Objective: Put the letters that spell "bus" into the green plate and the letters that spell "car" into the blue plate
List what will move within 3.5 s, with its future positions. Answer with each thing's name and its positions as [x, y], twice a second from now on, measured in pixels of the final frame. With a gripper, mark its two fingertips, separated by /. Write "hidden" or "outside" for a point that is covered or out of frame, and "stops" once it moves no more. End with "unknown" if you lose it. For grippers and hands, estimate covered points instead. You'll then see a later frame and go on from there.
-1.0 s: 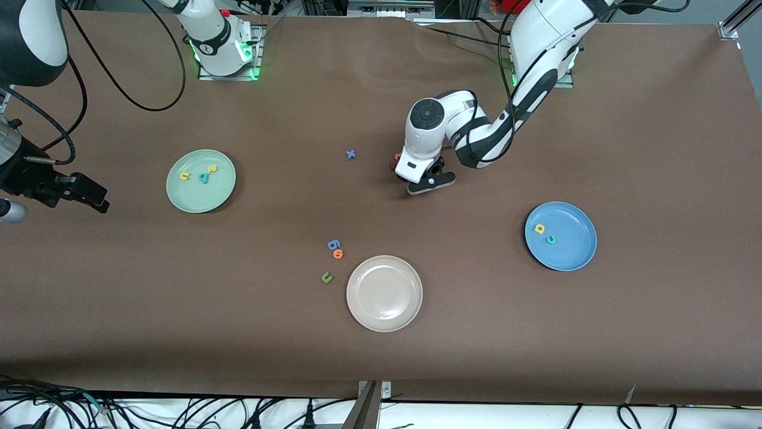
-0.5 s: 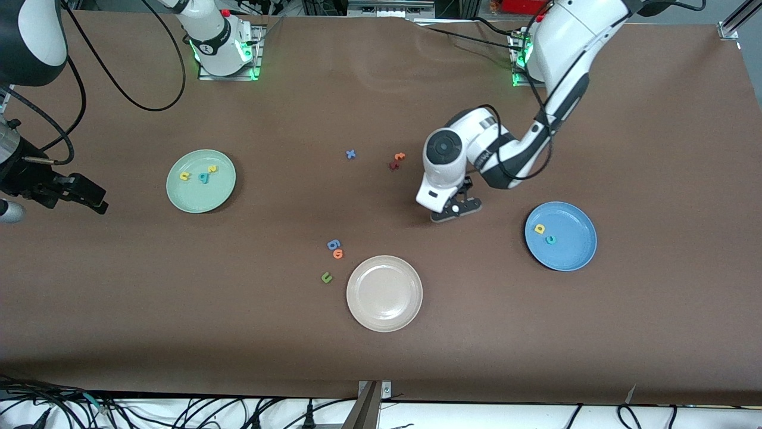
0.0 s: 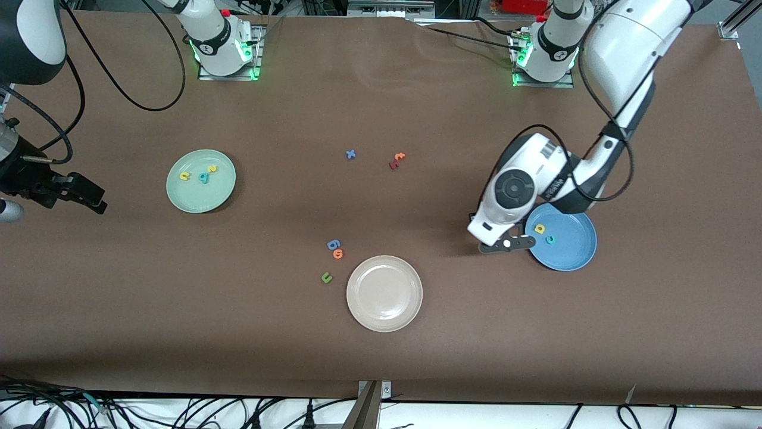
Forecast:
robot's left gripper: [489, 222]/[500, 220] [528, 230]/[539, 233] [553, 231]/[563, 238] [551, 227]/[577, 247] [581, 212]/[616, 228] [629, 190]/[676, 198] [654, 166]/[706, 167] [651, 150]/[699, 150]

